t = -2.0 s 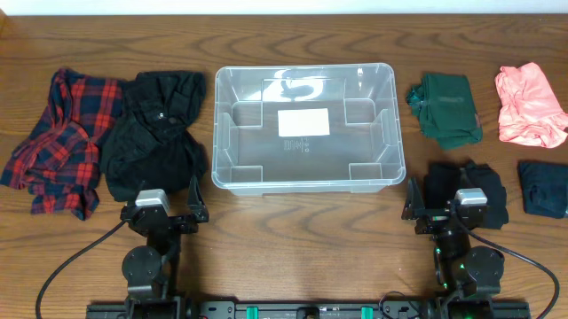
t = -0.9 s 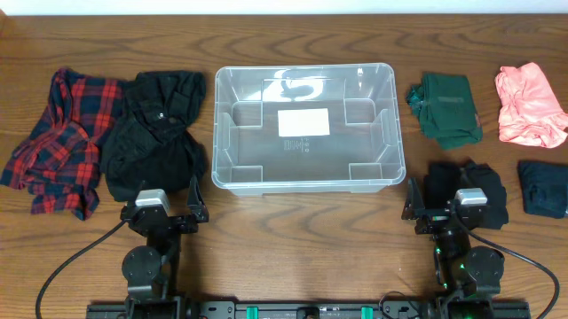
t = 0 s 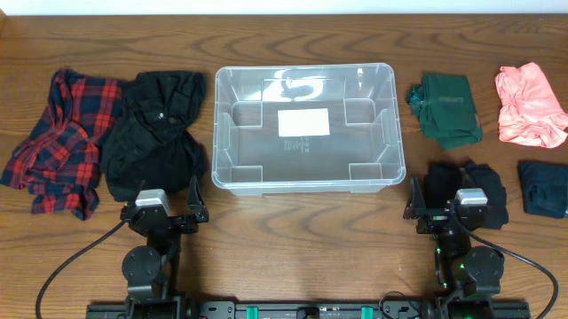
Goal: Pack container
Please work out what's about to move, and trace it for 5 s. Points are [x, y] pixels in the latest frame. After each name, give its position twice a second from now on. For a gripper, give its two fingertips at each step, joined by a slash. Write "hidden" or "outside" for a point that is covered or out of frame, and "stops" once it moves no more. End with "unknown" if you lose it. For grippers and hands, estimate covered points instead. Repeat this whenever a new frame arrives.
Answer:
green folded garment: [447, 110] [447, 110] [447, 110] [447, 110] [446, 110] [441, 108] [436, 106] [426, 89] [414, 62] [383, 45] [326, 71]
robot's right gripper: [415, 177]/[463, 177] [418, 174]/[467, 174] [447, 125]/[500, 131] [442, 73]/[482, 85] [474, 103]/[503, 126] [462, 107]/[487, 128] [450, 109]/[464, 119] [456, 114]/[456, 115] [475, 61]/[476, 61] [405, 45]/[406, 45] [294, 88]/[295, 87]

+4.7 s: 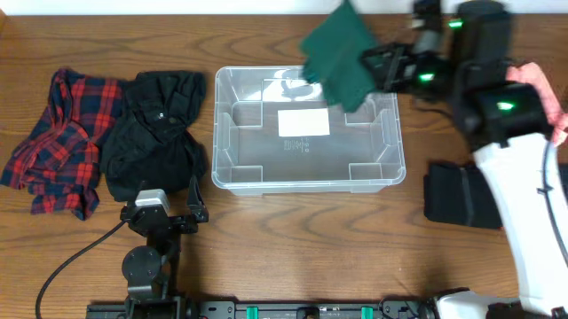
green folded garment: [341, 56] [316, 81] [291, 107] [277, 122] stops
pink garment: [530, 106] [530, 106] [530, 106] [530, 106] [530, 106] [530, 106] [530, 106] [530, 106] [530, 105] [528, 102] [517, 83]
robot's right gripper: [356, 60]/[357, 60] [285, 97]/[285, 97] [277, 104]/[280, 101] [273, 111]/[299, 85] [354, 43]/[395, 35] [506, 85]/[535, 121] [530, 118]/[549, 156] [529, 116]/[548, 147] [531, 124]/[543, 142] [535, 134]/[535, 134] [544, 68]/[544, 68]

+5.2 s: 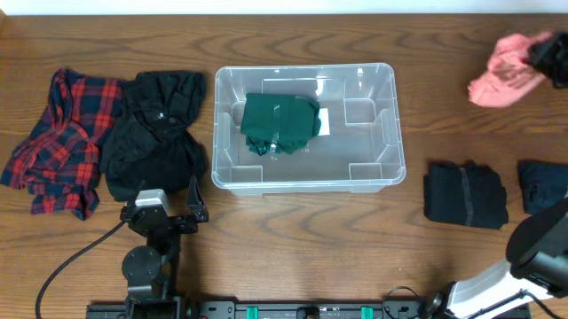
pink garment: [510, 71] [404, 49] [341, 55] [313, 71] [309, 83] [323, 93] [351, 117] [351, 117] [351, 118] [350, 117] [347, 114]
robot's right gripper: [528, 42]/[528, 42] [423, 9]/[423, 9] [341, 48]/[341, 48] [319, 59]/[319, 59] [320, 69]/[320, 69] [336, 80]/[337, 79] [347, 72]/[378, 60] [359, 85]/[359, 85] [367, 107]/[367, 107] [368, 111]/[368, 111] [363, 113]/[363, 113]

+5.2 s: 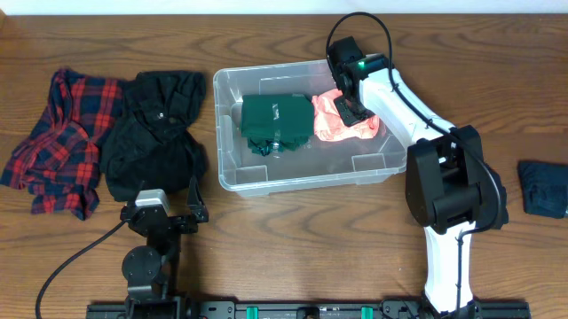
black folded garment with tape band: [465, 195] [465, 195] [465, 195] [465, 195] [465, 195] [464, 194] [463, 184] [459, 142] [395, 96] [330, 102] [303, 131]
robot's right gripper: [363, 112]/[363, 112] [361, 83]/[407, 65] [446, 116]/[499, 134] [451, 165]/[485, 198] [440, 185]/[471, 218] [439, 197]/[458, 217] [449, 200]/[449, 201] [476, 147]/[476, 147] [381, 114]/[382, 114] [325, 127]/[326, 127] [282, 147]/[283, 147]

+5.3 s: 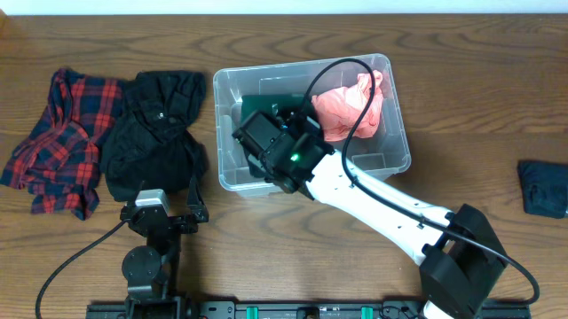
navy folded garment: [546, 189] [546, 189] [546, 189] [546, 189] [546, 189] [546, 189] [546, 189] [546, 189] [546, 187] [503, 136] [460, 85]
robot's right gripper: [261, 148]/[280, 163] [251, 141]/[284, 159] [304, 115]/[352, 117] [465, 120]/[505, 150] [493, 146]/[533, 162] [512, 175]/[555, 184] [528, 183]/[566, 197] [517, 178]/[550, 188] [536, 189]/[536, 189] [505, 144]/[505, 144] [475, 75]/[475, 75]

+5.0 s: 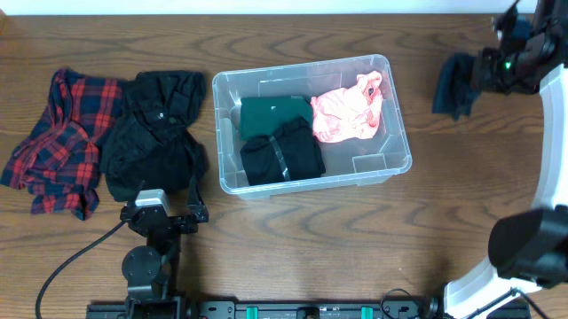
navy folded garment: [460, 85] [430, 58] [389, 97] [362, 128] [350, 144] [336, 152] [333, 151] [336, 151] stops
robot's right gripper: [475, 75]/[475, 75] [409, 61]/[409, 61] [367, 98]/[367, 98] [370, 113]/[370, 113] [336, 133]/[360, 122] [327, 120]/[327, 120] [314, 149]/[314, 149] [339, 150]/[339, 150] [344, 147]/[344, 147] [299, 140]/[306, 136] [274, 145]/[279, 140]

